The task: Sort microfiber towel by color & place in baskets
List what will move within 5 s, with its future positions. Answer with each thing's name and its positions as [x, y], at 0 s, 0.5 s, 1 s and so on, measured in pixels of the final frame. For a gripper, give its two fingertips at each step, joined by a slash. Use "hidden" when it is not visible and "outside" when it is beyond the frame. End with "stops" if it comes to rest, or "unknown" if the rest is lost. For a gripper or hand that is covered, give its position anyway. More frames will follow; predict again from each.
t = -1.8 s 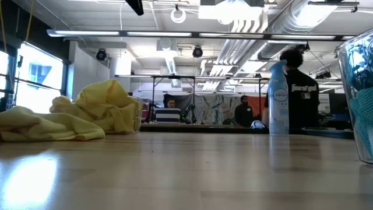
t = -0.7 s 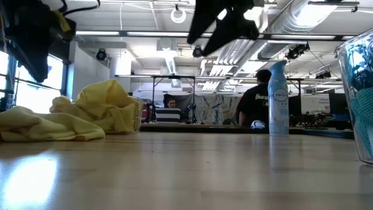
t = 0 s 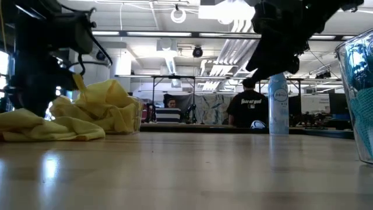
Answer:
yellow microfiber towel: [44, 125] [56, 124] [62, 106] [68, 88] [74, 82] [83, 94] [83, 99] [83, 100] [83, 97] [82, 102] [82, 100]
robot's left gripper: [32, 127]/[37, 128] [54, 122]/[54, 122] [94, 33]/[94, 33] [85, 38]/[85, 38] [89, 75]/[89, 75] [99, 95]/[99, 95] [92, 111]/[92, 111] [90, 105]/[95, 105] [92, 74]/[97, 73] [83, 103]/[88, 103] [81, 103]/[86, 103]
robot's right gripper: [245, 70]/[250, 81] [263, 74]/[263, 83] [266, 76]/[263, 83] [261, 78]/[260, 84] [253, 81]/[255, 87] [250, 79]/[253, 86] [249, 79]/[252, 86] [248, 78]/[251, 85] [248, 78]/[251, 85] stops

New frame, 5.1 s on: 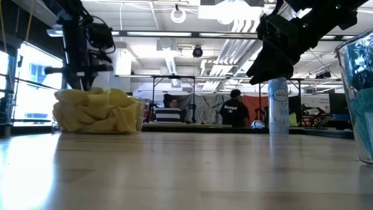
robot's left gripper: [82, 97]/[87, 97] [86, 71]/[90, 70] [128, 37]/[128, 37] [146, 23]/[146, 23] [146, 21]/[146, 21] [145, 15]/[145, 15] stops
robot's right gripper: [246, 75]/[250, 83] [246, 75]/[250, 83] [249, 79]/[252, 86] [251, 81]/[251, 86] [245, 76]/[245, 77] [255, 54]/[254, 55] [288, 62]/[287, 64] [298, 45]/[296, 47] [301, 46]/[299, 48] [300, 64]/[298, 65] [299, 56]/[297, 57]

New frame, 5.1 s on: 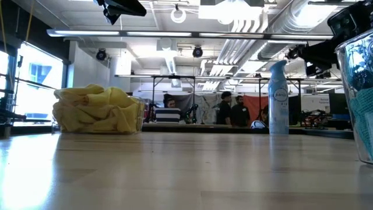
robot's left gripper: [145, 14]/[145, 14] [146, 9]/[146, 9] outside [115, 25]/[115, 25] [91, 24]/[91, 24] [91, 38]/[91, 38] [94, 50]/[94, 50] stops
robot's right gripper: [301, 53]/[298, 55] [306, 43]/[303, 44] stops

